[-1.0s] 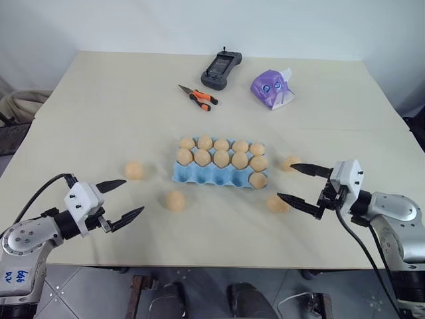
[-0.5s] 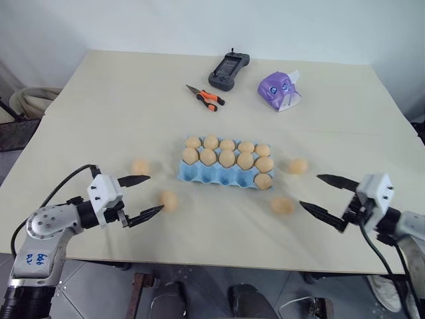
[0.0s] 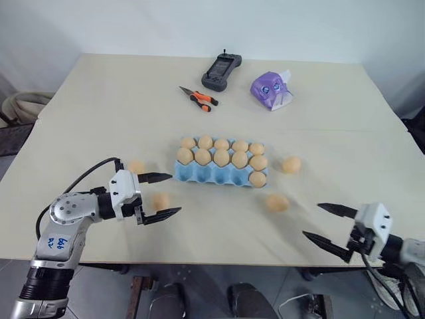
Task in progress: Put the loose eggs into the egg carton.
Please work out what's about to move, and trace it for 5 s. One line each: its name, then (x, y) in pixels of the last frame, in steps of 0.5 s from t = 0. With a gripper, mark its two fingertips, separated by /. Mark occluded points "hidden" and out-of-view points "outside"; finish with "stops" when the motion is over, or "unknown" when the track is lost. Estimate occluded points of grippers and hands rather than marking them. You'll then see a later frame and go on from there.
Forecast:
brown egg: (277, 203) (277, 201) (267, 189) (245, 169) (246, 177) (244, 176) (241, 175) (240, 175) hidden hidden (239, 174)
brown egg: (291, 165) (293, 167) (292, 166) (295, 168) (298, 169) (294, 167) (292, 165) (294, 163) (264, 168) (227, 171) (219, 173)
brown egg: (161, 202) (167, 201) (170, 200) (171, 200) (175, 199) (173, 199) (172, 200) (169, 200) stops
left gripper: (173, 176)/(182, 208) (170, 183)/(179, 214) (165, 182)/(176, 212) (165, 181)/(177, 211) (165, 181)/(177, 211) (166, 171)/(179, 199) (173, 172)/(185, 201) (179, 174)/(193, 203) (170, 174)/(185, 201) (161, 175)/(178, 200) (134, 181)/(153, 205)
right gripper: (317, 205)/(302, 231) (287, 188)/(274, 209) (273, 185)/(260, 196) (255, 163)/(243, 177) (278, 160)/(262, 184) (354, 197)/(327, 212) (323, 159)/(299, 174) (290, 154)/(275, 161) (258, 153)/(244, 166) (221, 150)/(205, 171) (266, 171)/(256, 203)

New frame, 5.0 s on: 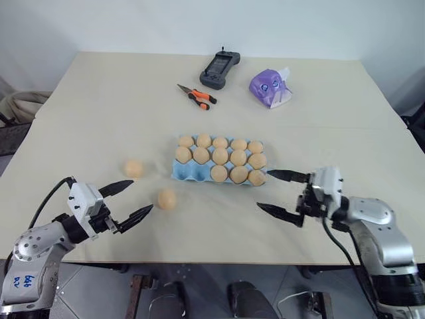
brown egg: (167, 199) (171, 198) (169, 198) (170, 195) (191, 174) (202, 166) (205, 168) stops
brown egg: (134, 169) (138, 167) (137, 168) (137, 167) (144, 164) (142, 165) (143, 164) (145, 164) (142, 165) (145, 164) (181, 163)
left gripper: (134, 181)/(153, 205) (125, 198)/(144, 221) (154, 190)/(172, 212) (167, 185)/(183, 198) (189, 165)/(204, 181) (185, 160)/(201, 175) (147, 169)/(168, 181) (109, 178)/(135, 188) (123, 160)/(148, 170) (141, 155)/(160, 162) (179, 156)/(195, 167)
right gripper: (266, 171)/(256, 203) (280, 183)/(271, 214) (287, 189)/(278, 220) (282, 191)/(272, 224) (278, 185)/(267, 218) (278, 185)/(266, 218) (276, 189)/(266, 221) (274, 193)/(266, 225) (273, 194)/(263, 225) (272, 193)/(260, 222) (273, 192)/(260, 220)

